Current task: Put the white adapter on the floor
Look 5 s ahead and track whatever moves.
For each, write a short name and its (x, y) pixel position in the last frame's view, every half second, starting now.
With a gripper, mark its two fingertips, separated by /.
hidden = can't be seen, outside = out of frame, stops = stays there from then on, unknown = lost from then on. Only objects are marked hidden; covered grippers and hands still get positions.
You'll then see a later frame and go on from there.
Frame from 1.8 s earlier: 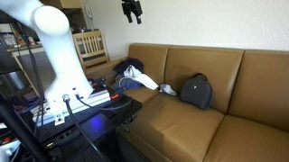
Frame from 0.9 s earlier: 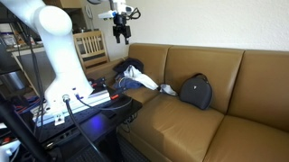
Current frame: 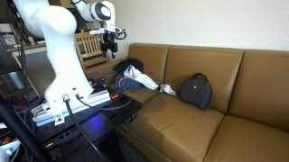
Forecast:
gripper: (114, 58)/(106, 58) (115, 68)/(110, 66) (115, 69)/(112, 66) (119, 74)/(116, 70) (124, 78)/(122, 73) (124, 79)/(122, 75) (126, 82)/(124, 77) (129, 84)/(128, 81) (128, 83)/(128, 83) (123, 82)/(123, 82) (105, 80)/(105, 80)

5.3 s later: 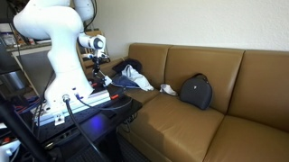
white adapter: (107, 81) (98, 71) (94, 60) (92, 55) (94, 46) (95, 46) (90, 49) (84, 62) (83, 66) (87, 65) (90, 64)
gripper: (96, 76)/(96, 76) (87, 65)/(87, 65) (84, 53)/(84, 53) (81, 49)/(81, 49) (86, 36)/(86, 36) (86, 38)/(86, 38) (80, 42)/(80, 42) (70, 61)/(70, 61) (71, 66)/(71, 66) (77, 61)/(77, 61) (80, 64)/(80, 64)

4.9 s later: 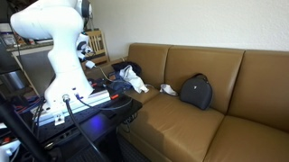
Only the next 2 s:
white adapter: (90, 64) (91, 65) (90, 63) (91, 63) (93, 58)
gripper: (80, 64)/(80, 64) (80, 65)/(80, 65) (80, 58)/(79, 58) (81, 63)/(81, 63) (88, 69)/(85, 67)

